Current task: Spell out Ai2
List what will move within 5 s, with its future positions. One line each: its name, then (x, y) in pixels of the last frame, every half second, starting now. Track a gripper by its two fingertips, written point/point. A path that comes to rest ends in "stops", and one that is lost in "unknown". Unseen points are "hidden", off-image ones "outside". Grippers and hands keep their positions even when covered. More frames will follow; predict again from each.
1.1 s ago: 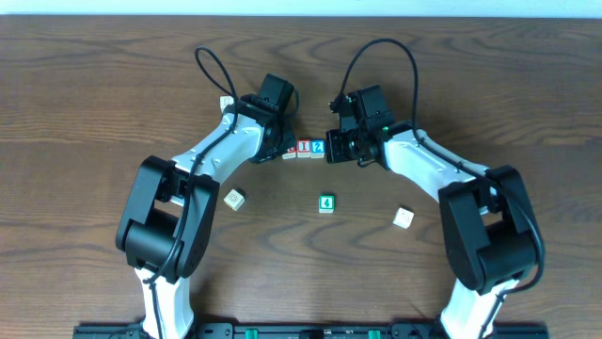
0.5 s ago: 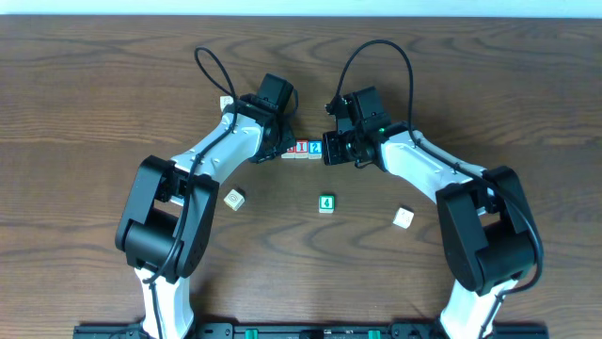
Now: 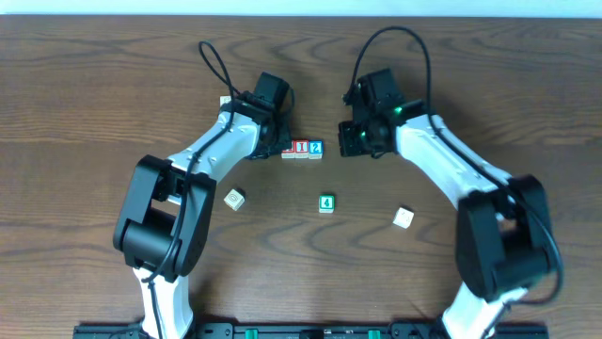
robot's left gripper: (282, 139)/(282, 138) (234, 125)/(235, 125) (160, 239)/(198, 243) (154, 240)/(205, 244) (121, 227)/(177, 222) (148, 210)/(196, 207) (153, 207)/(200, 206) stops
robot's right gripper: (346, 143)/(346, 143) (402, 173)/(402, 173) (430, 272)/(461, 260) (421, 278)/(470, 263) (421, 278)/(470, 263) (421, 278)/(470, 263) (421, 278)/(470, 263) (421, 278)/(470, 263) (421, 237)/(476, 222) (405, 245)/(453, 233) (400, 248)/(445, 234)

